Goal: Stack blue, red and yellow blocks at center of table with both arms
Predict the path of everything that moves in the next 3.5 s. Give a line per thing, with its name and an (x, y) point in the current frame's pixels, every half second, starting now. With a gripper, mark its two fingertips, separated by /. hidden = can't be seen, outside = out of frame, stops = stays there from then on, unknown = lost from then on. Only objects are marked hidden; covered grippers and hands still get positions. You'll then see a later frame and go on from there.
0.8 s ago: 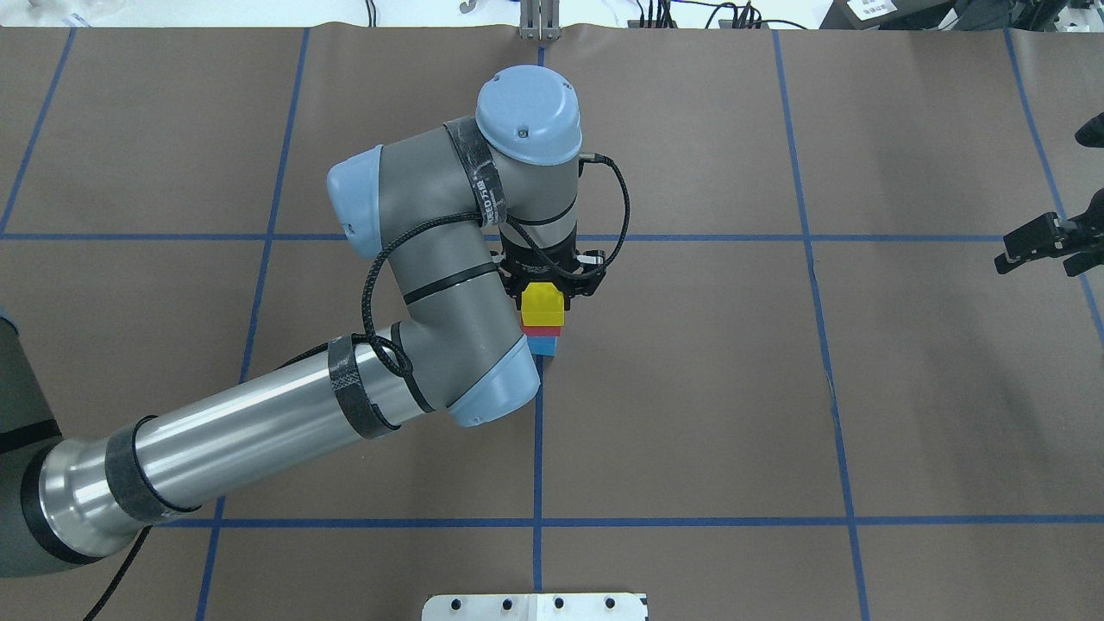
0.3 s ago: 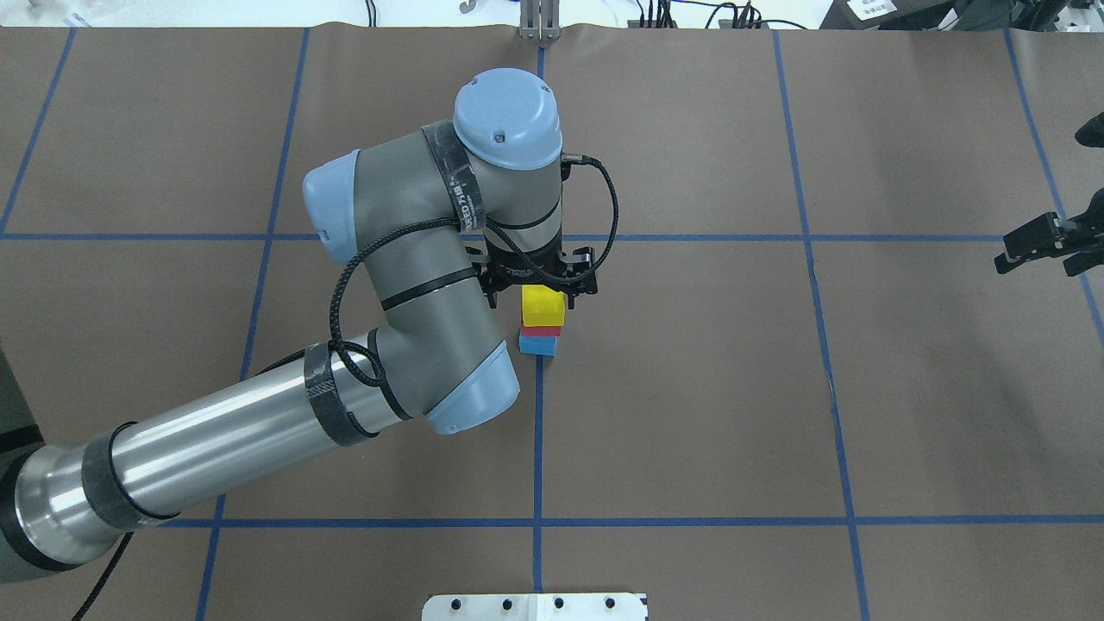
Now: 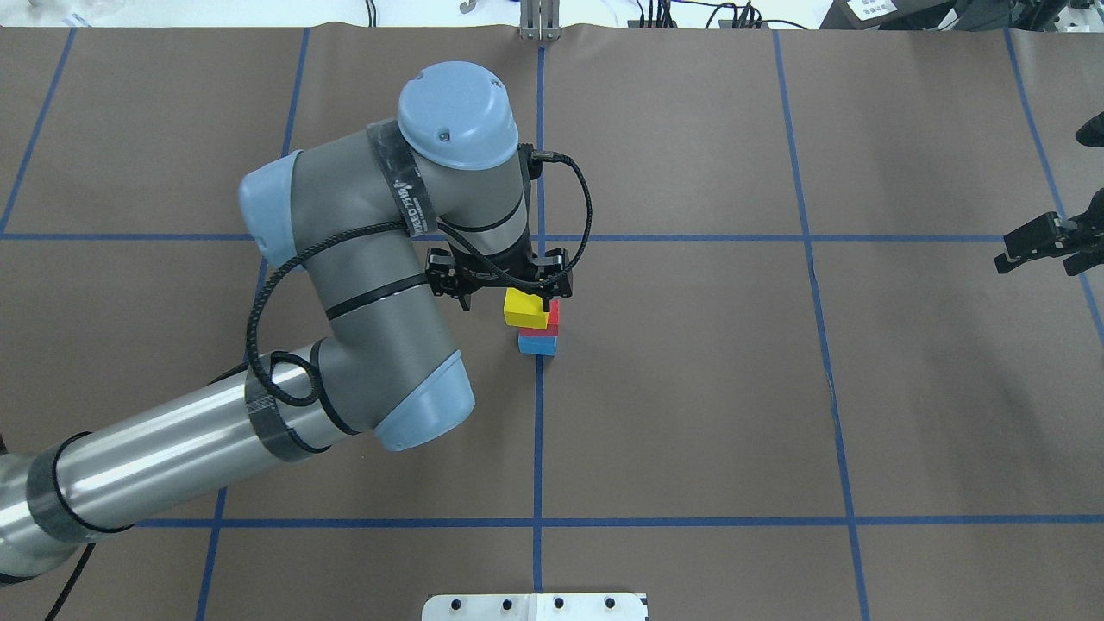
robot's left gripper: (470, 304)/(543, 306) (343, 309)/(420, 319) (134, 259)/(208, 281) outside outside outside outside outside
robot's right gripper: (1000, 267)/(1064, 268) (1005, 263)/(1069, 264) (1044, 234)/outside outside outside (1102, 211)/outside outside outside

